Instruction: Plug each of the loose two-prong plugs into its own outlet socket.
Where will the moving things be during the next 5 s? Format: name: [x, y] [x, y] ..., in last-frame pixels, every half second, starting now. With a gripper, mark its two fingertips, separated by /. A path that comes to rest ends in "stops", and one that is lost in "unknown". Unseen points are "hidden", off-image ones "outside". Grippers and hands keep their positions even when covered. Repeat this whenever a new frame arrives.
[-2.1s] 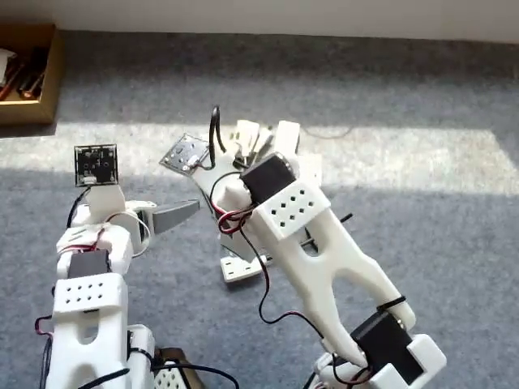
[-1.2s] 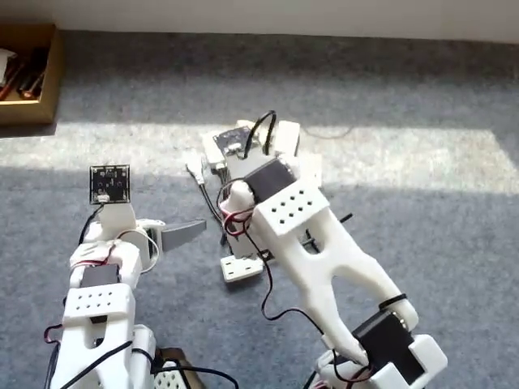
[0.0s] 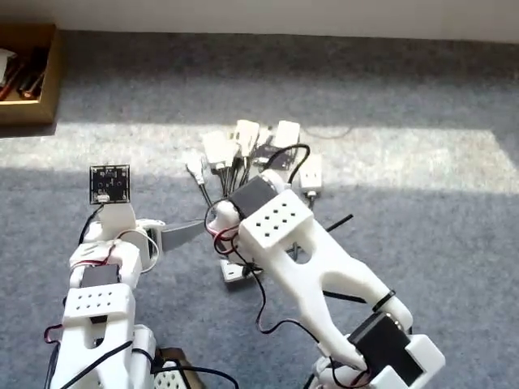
left gripper: [109, 229]/[206, 224] [110, 229]/[207, 225] [111, 229]/[208, 225] [111, 229]/[208, 225] [111, 229]/[208, 225] [111, 229]/[208, 225] [111, 229]/[208, 225] [111, 229]/[208, 225] [111, 229]/[208, 225] [111, 229]/[208, 225] [93, 223]/[192, 210]
right gripper: [244, 251]/[259, 254] [240, 253]/[255, 255] [239, 254]/[254, 256] [243, 253]/[258, 255] [237, 256]/[252, 257] [241, 254]/[256, 256] [239, 254]/[254, 255] [237, 254]/[252, 255] [239, 252]/[254, 253] [242, 250]/[256, 250] [244, 233]/[258, 231]

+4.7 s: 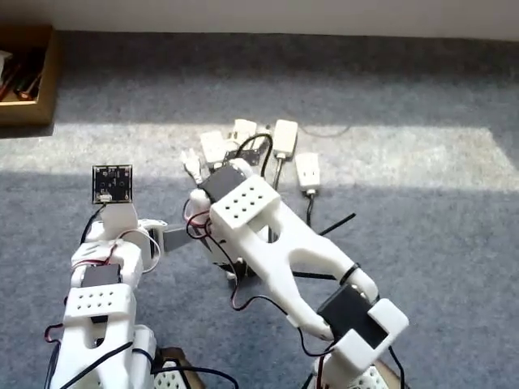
white two-prong plug: hidden hidden [204, 226] [203, 226] [213, 221] [226, 215] [239, 209] [240, 207] [239, 207] hidden hidden
left gripper: [111, 229]/[208, 225] [81, 219]/[181, 200] [93, 203]/[194, 204] [118, 197]/[219, 206] [128, 196]/[228, 201] [133, 195]/[233, 196] [138, 195]/[238, 190] [141, 194]/[239, 188] [122, 204]/[214, 183] [94, 218]/[177, 177] [95, 219]/[175, 176]
right gripper: [228, 256]/[242, 256] [254, 218]/[268, 214] [217, 230]/[227, 218] [205, 235]/[214, 221] [213, 230]/[223, 218] [225, 224]/[236, 214] [236, 218]/[249, 210] [237, 216]/[250, 209] [247, 220]/[260, 213] [248, 234]/[262, 229] [237, 245]/[252, 242]

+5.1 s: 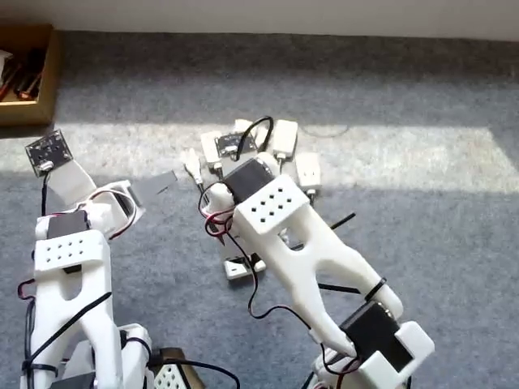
right gripper: [237, 246]/[251, 244] [239, 245]/[254, 245] [240, 246]/[255, 248] [244, 245]/[258, 247] [247, 243]/[262, 245] [245, 244]/[260, 246] [242, 245]/[257, 247] [239, 247]/[254, 249] [239, 246]/[254, 248] [240, 252]/[255, 254] [243, 248]/[258, 251]

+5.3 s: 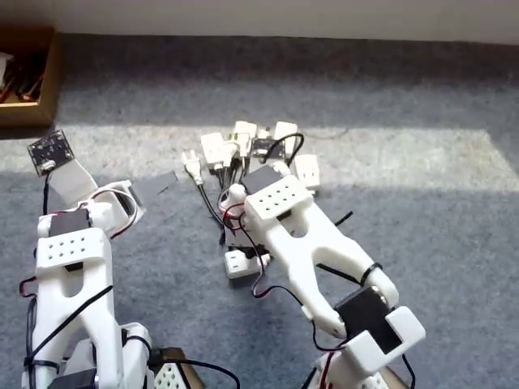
white outlet socket: [247, 263] [244, 265] [242, 268] [241, 264] [240, 260] [240, 260] [240, 260] [232, 238] [105, 128] hidden hidden
white two-prong plug: hidden hidden [242, 254] [240, 244] [238, 237] hidden hidden hidden hidden hidden hidden
left gripper: [95, 219]/[176, 176] [96, 218]/[177, 176] [97, 218]/[178, 176] [119, 212]/[208, 208] [163, 226]/[220, 285] [203, 238]/[230, 311] [224, 241]/[238, 301] [222, 229]/[228, 250] [91, 128]/[104, 146] outside outside
right gripper: [245, 246]/[259, 249] [296, 194]/[314, 195] [346, 142]/[368, 141] [401, 179]/[421, 179] [405, 242]/[422, 243] [389, 260]/[405, 260] [386, 261]/[402, 261] [375, 259]/[392, 259] stops

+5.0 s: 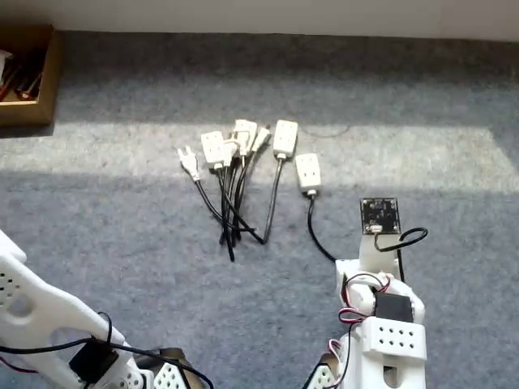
white outlet socket: [214, 149] [214, 149] [214, 149] [214, 149] [215, 150] [219, 152] [208, 120] [187, 73] [225, 251] [214, 291] [215, 291]
white two-prong plug: [230, 152] [230, 152] [230, 152] [230, 152] [233, 153] [244, 158] [243, 160] stops
left gripper: outside outside [138, 105]/[169, 115] [168, 117]/[194, 122] [191, 132]/[217, 135] [205, 150]/[236, 154] [194, 121]/[221, 127] [170, 76]/[195, 84] [212, 241]/[212, 267] [208, 278]/[202, 303] [197, 250]/[191, 279]

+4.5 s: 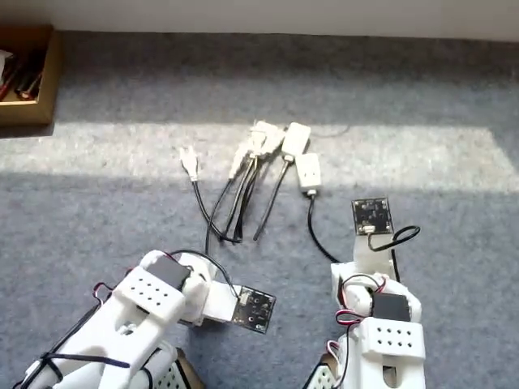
white two-prong plug: [189, 164] [189, 164] [189, 164] [189, 164] [189, 163] [189, 160] [199, 124] [209, 91] hidden [290, 258] [290, 258]
left gripper: [208, 278]/[202, 303] [197, 250]/[191, 279] [185, 222]/[179, 254] [176, 196]/[174, 228] [178, 178]/[190, 193] [181, 162]/[201, 162] [191, 124]/[206, 128] [211, 108]/[223, 118] [264, 204]/[269, 225] [266, 214]/[272, 234] [175, 191]/[190, 200]
right gripper: [367, 263]/[384, 262] [366, 263]/[382, 262] [364, 263]/[381, 262] [363, 264]/[379, 262] [359, 266]/[375, 264] [356, 267]/[372, 265] [359, 267]/[375, 265] [370, 269]/[386, 267] [412, 277]/[428, 280] [415, 274]/[431, 276] [360, 255]/[377, 249]

